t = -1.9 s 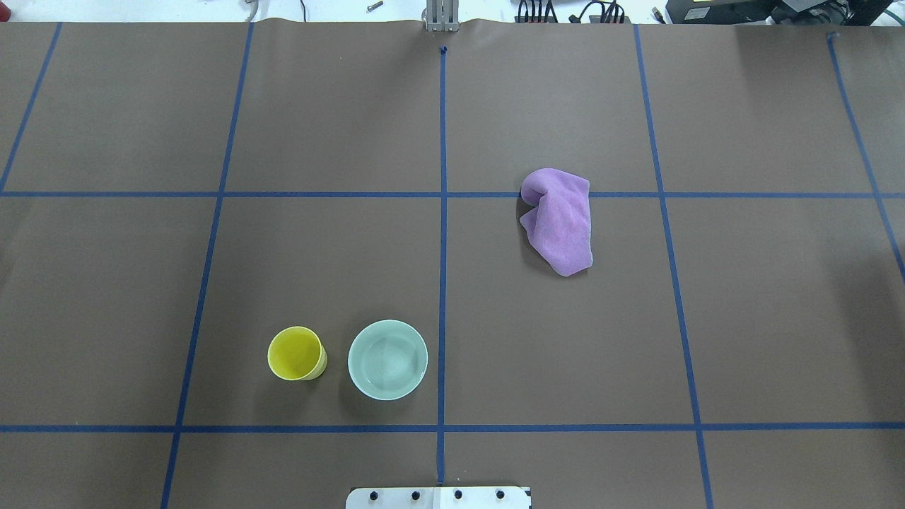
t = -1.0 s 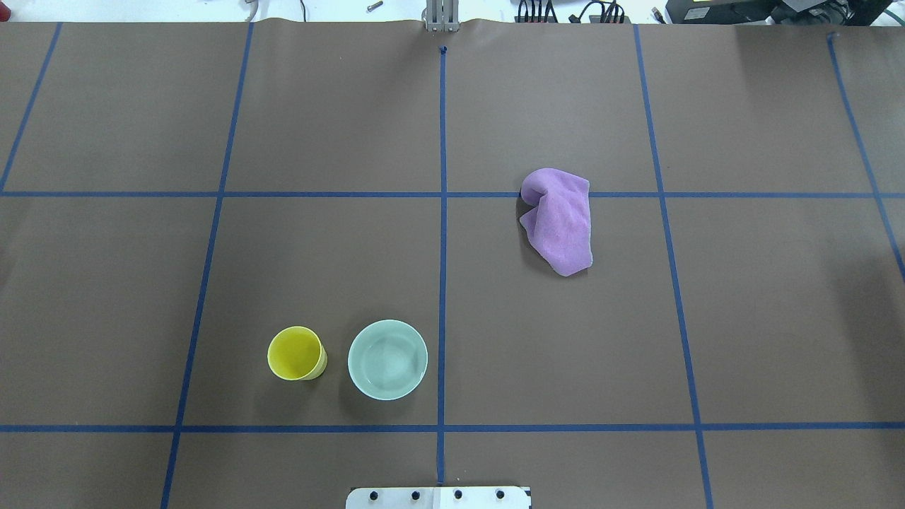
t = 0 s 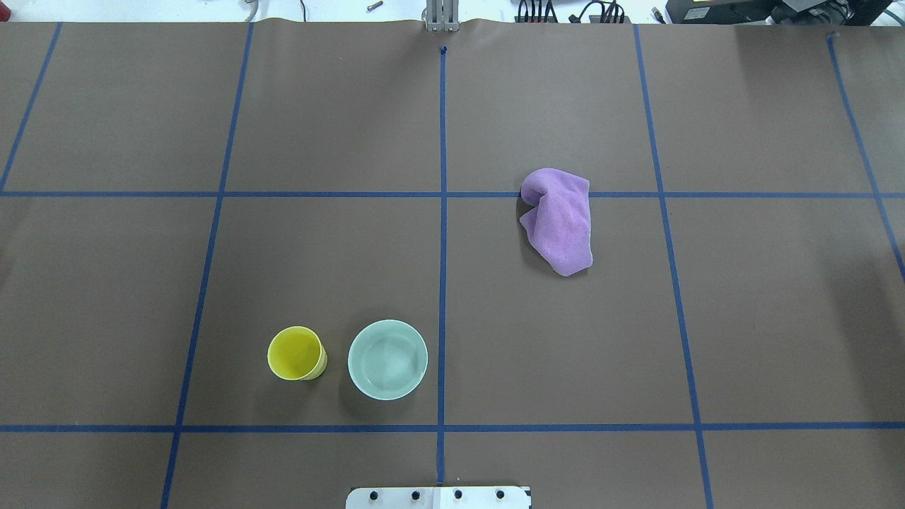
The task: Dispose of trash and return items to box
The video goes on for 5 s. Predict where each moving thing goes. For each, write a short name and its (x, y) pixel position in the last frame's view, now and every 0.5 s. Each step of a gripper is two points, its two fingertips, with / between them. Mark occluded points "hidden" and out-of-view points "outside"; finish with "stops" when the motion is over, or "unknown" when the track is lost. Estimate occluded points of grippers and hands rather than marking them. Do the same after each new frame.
yellow cup: (297, 353) (297, 353) (297, 353) (297, 353) (297, 353) (300, 354) (296, 352) (236, 331) (89, 267) (3, 222) hidden
robot's left gripper: outside outside outside (74, 264)/(130, 272) (211, 331)/(268, 338) (260, 353)/(302, 360) (280, 357)/(281, 357) (221, 328)/(223, 328) (44, 255)/(45, 256) outside outside
robot's right gripper: outside outside (832, 188)/(891, 182) (769, 198)/(828, 198) (758, 202)/(818, 202) (757, 204)/(816, 203) (757, 205)/(817, 204) (757, 205)/(817, 204) (755, 207)/(814, 205) stops

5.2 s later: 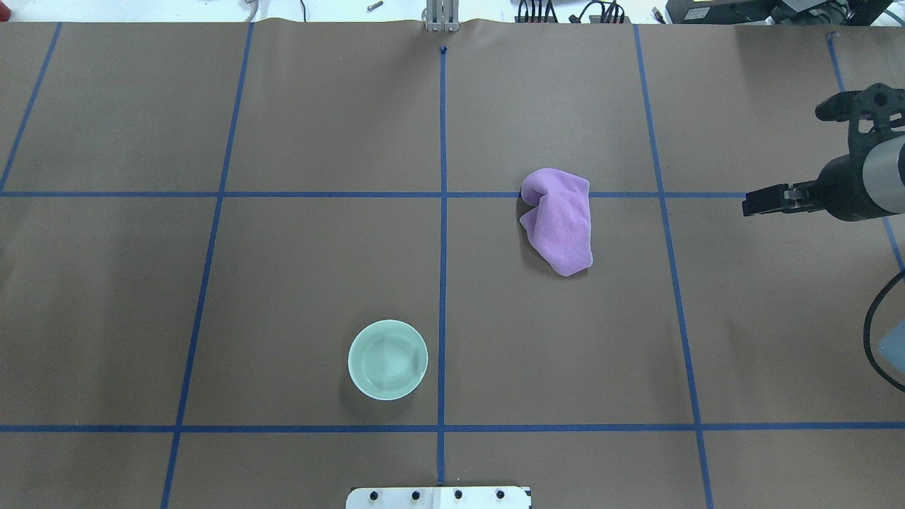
robot's left gripper: outside outside outside outside outside outside (84, 223)/(138, 219) (250, 314)/(311, 311) (309, 347)/(363, 347) (331, 359)/(365, 361) (354, 359)/(355, 359)

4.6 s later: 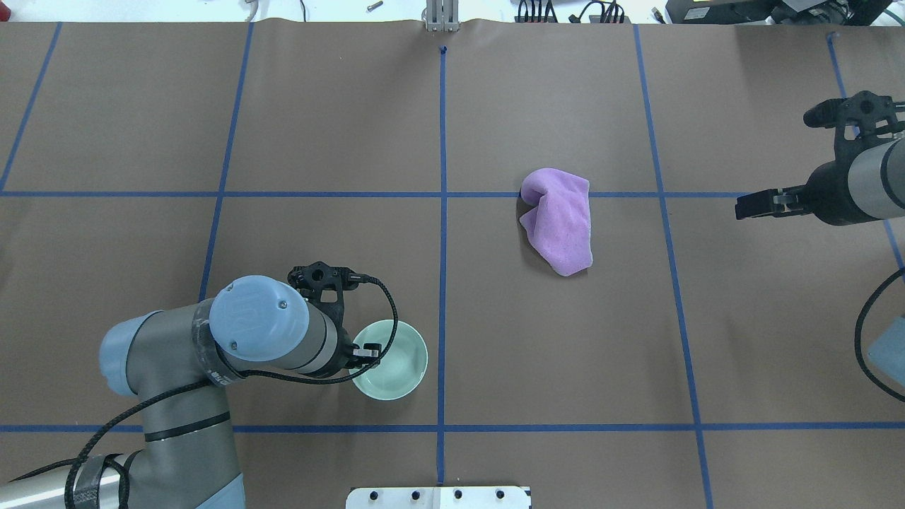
mint green bowl: (387, 359) (382, 351) (283, 306) (163, 255) hidden hidden hidden hidden hidden hidden hidden
robot's left gripper: (332, 360)/(366, 361) (354, 357)/(355, 357) (272, 308)/(273, 308) (75, 231)/(76, 231) outside outside outside outside outside outside outside
robot's right gripper: (741, 211)/(800, 208) (739, 210)/(798, 207) (737, 209)/(796, 206) (736, 209)/(795, 206) (735, 209)/(794, 206) (733, 207)/(792, 204) (725, 203)/(784, 200) (714, 201)/(772, 196) (684, 182)/(741, 178) (607, 159)/(662, 160) (566, 175)/(619, 177)

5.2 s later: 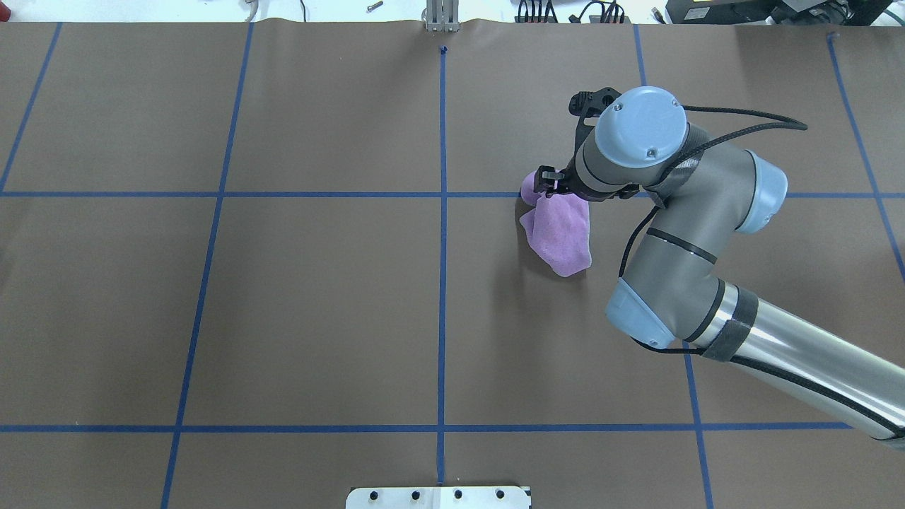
purple cloth: (559, 221) (556, 223) (556, 223) (556, 223) (552, 212) (573, 178) (670, 158) (800, 165) hidden hidden hidden
robot's right gripper: (556, 187)/(604, 191) (538, 183)/(579, 192) (534, 187)/(575, 196) (531, 205)/(562, 212) (554, 191)/(555, 191) (590, 154)/(592, 154) (690, 133)/(692, 133) (813, 134)/(815, 133) outside outside outside

